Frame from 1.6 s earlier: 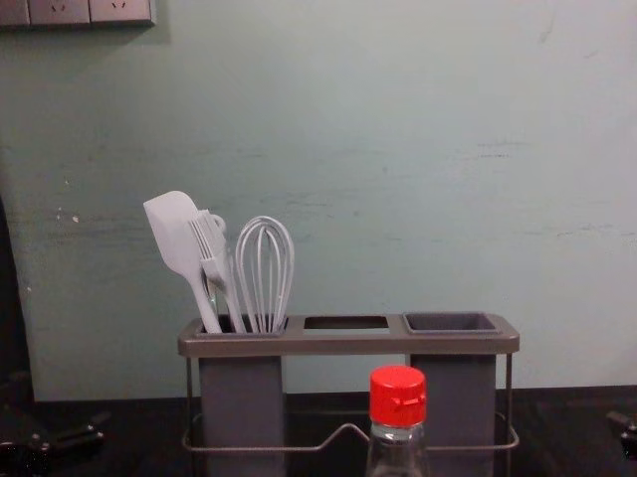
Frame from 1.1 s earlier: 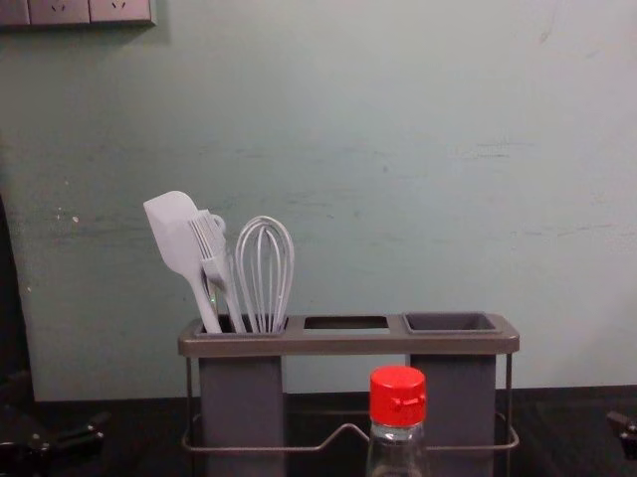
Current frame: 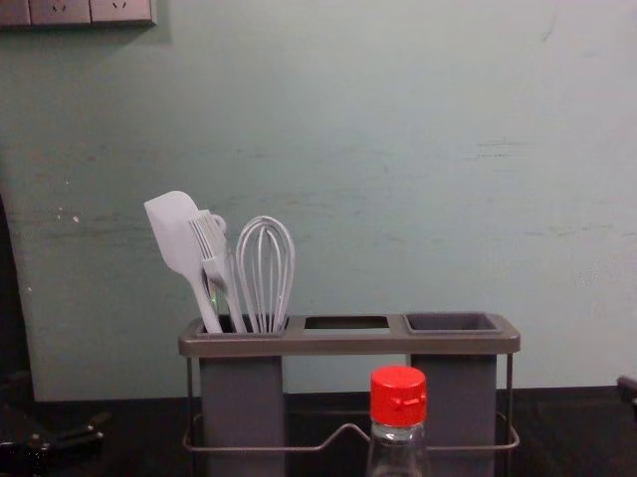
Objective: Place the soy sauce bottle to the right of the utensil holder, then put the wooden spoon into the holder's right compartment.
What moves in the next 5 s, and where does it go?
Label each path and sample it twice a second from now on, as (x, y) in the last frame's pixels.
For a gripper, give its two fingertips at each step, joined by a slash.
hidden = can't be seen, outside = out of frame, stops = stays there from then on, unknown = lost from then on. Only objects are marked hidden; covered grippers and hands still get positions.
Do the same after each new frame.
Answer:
soy sauce bottle with red cap: (397, 465) (397, 465) (397, 465) (397, 465) (397, 465) (397, 465) (397, 465) (399, 464) (415, 456) (459, 429) (626, 413)
robot's right gripper: (628, 387)/outside outside (560, 354)/(619, 315) (428, 426)/(490, 374) (371, 424)/(436, 370) (337, 419)/(404, 362) (330, 423)/(398, 365) (338, 412)/(389, 369) (353, 400)/(379, 378) (409, 343)/(434, 321) (586, 328)/(609, 310)

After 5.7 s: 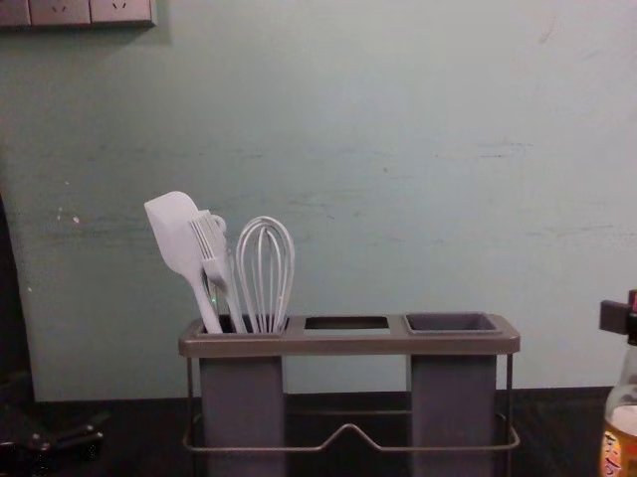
soy sauce bottle with red cap: (635, 400) (604, 398) (581, 399) (573, 402) stops
robot's right gripper: (605, 317)/(629, 306) (561, 319)/(584, 308) (543, 320)/(565, 310) (533, 328)/(555, 318) (529, 336)/(558, 323) (517, 340)/(574, 315) (544, 256)/(606, 228) (476, 218)/(534, 177) (356, 447)/(407, 366) outside outside

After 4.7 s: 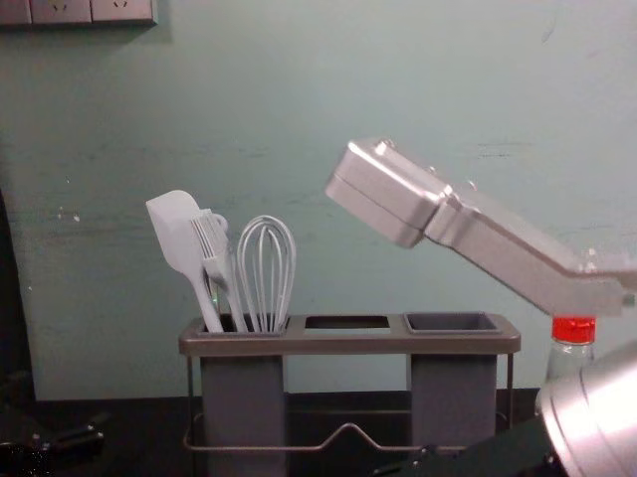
wooden spoon: hidden hidden hidden hidden hidden hidden hidden hidden hidden (309, 472) (435, 285)
robot's right gripper: outside outside outside outside outside outside outside outside outside outside/(318, 442) (318, 198)/(382, 158)

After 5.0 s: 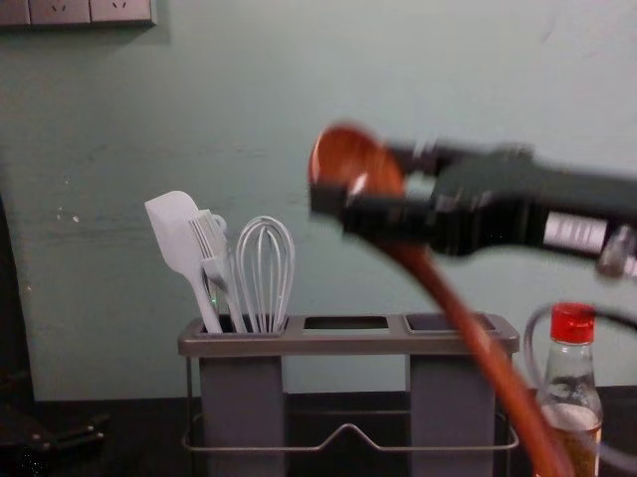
wooden spoon: (435, 285) (417, 201) (399, 144) (389, 192) (408, 220) (420, 234) (425, 257) (429, 283) (431, 303) (426, 339) (426, 339)
robot's right gripper: (318, 198)/(382, 158) (353, 50)/(415, 23) (324, 85)/(381, 55) (317, 136)/(372, 105) (342, 161)/(396, 130) (372, 171)/(426, 142) (391, 212)/(441, 183) (390, 240)/(440, 211) (389, 243)/(439, 213) (386, 245)/(446, 210) (388, 221)/(450, 183)

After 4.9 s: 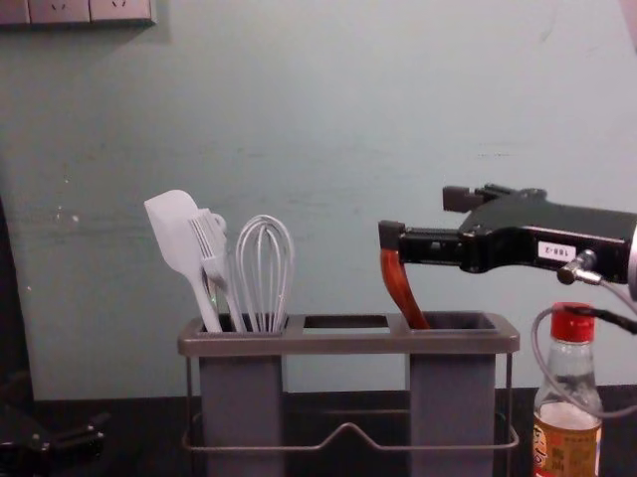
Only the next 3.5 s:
robot's right gripper: (386, 235)/(446, 198) (417, 167)/(486, 130) (567, 142)/outside (635, 299)/outside (610, 397)/outside (598, 421)/outside (595, 427)/outside (593, 433)/outside

